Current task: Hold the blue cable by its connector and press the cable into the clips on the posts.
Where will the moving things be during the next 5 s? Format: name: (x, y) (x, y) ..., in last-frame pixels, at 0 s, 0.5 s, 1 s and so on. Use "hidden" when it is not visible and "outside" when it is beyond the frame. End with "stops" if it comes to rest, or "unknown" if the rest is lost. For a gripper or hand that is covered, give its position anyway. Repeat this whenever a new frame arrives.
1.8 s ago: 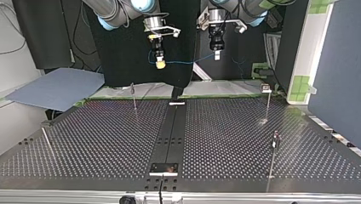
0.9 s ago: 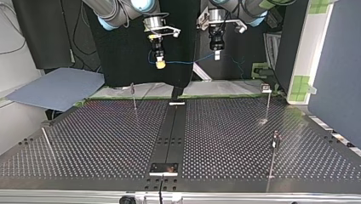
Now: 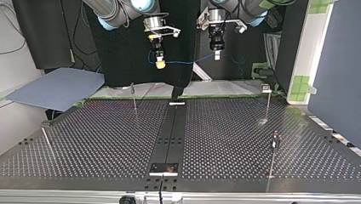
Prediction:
blue cable: (204, 58) (204, 58) (204, 58) (204, 58) (204, 58) (204, 58) (204, 55) (204, 55) (205, 54) (203, 51) (205, 50)
robot's left gripper: (217, 59) (217, 59) (217, 59) (217, 59) (217, 59) (217, 59) (216, 55) (216, 54) (216, 54) (215, 52) (221, 50)
robot's right gripper: (161, 65) (161, 65) (161, 65) (161, 65) (161, 65) (161, 65) (161, 65) (161, 65) (165, 60) (160, 54) (160, 56)

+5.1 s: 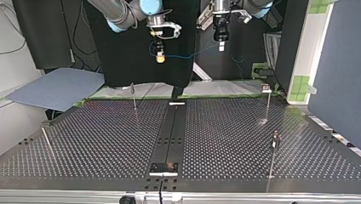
blue cable: (205, 50) (209, 66) (212, 82) (212, 98) (215, 96) (223, 97) (235, 105) (246, 112) (250, 122) (250, 124) (251, 126)
robot's left gripper: (222, 50) (223, 55) (225, 67) (232, 81) (248, 87) (266, 90) (278, 105) (296, 118) (303, 128) (301, 130) (304, 134)
robot's right gripper: (161, 58) (169, 69) (174, 75) (171, 87) (170, 92) (174, 99) (187, 102) (195, 106) (200, 114) (203, 117) (206, 119)

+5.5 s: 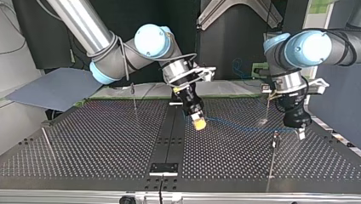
blue cable: (252, 128) (252, 130) (252, 131) (253, 132) (254, 139) (255, 143) (255, 143) (254, 145) (251, 143) (249, 140) (247, 136)
robot's left gripper: (303, 137) (304, 141) (309, 146) (312, 155) (311, 163) (315, 167) (314, 167) (311, 159) (302, 143) (290, 133) (292, 121)
robot's right gripper: (202, 122) (196, 126) (195, 129) (193, 136) (197, 139) (199, 149) stops

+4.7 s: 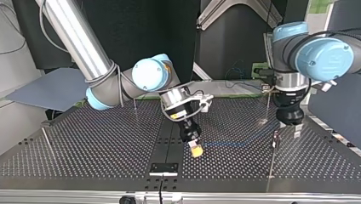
blue cable: (248, 140) (246, 134) (246, 133) (246, 133) (247, 132) (248, 133) (248, 135) (248, 136) (246, 134) (240, 127) (232, 114)
robot's left gripper: (291, 131) (289, 117) (286, 124) (285, 125) (289, 125) (291, 127) (291, 132) (288, 130) (286, 129) (268, 109) (239, 96)
robot's right gripper: (198, 148) (198, 146) (199, 141) (198, 141) (197, 141) (198, 141) (198, 141) (198, 140) (198, 140) (199, 140) (199, 136)

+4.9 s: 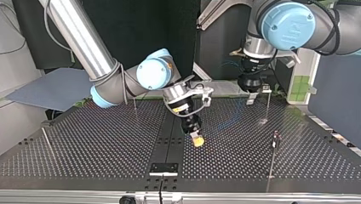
blue cable: (236, 116) (219, 106) (213, 101) stops
robot's left gripper: (246, 97) (229, 96) (235, 99) (238, 99) (236, 102) (230, 103) (228, 106) (218, 103) (213, 102) (214, 109) (215, 117)
robot's right gripper: (199, 138) (200, 133) (199, 136) (195, 129) (195, 128) (194, 129) (193, 130) (193, 130) (194, 129) (195, 129) (197, 128)

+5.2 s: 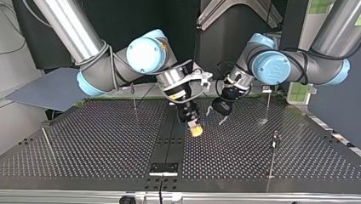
blue cable: (212, 101) (212, 101) (214, 102) (217, 104) (222, 107) (229, 112) (235, 115) (240, 119) (246, 124) (250, 130) (252, 134)
robot's left gripper: (215, 119) (215, 120) (215, 120) (211, 119) (225, 119) (242, 116) (255, 115) (270, 115) (282, 119) (290, 129) (294, 136)
robot's right gripper: (197, 128) (199, 127) (200, 126) (200, 126) (200, 124) (198, 121) (202, 120) (207, 122) (207, 124) (210, 128) (211, 129)

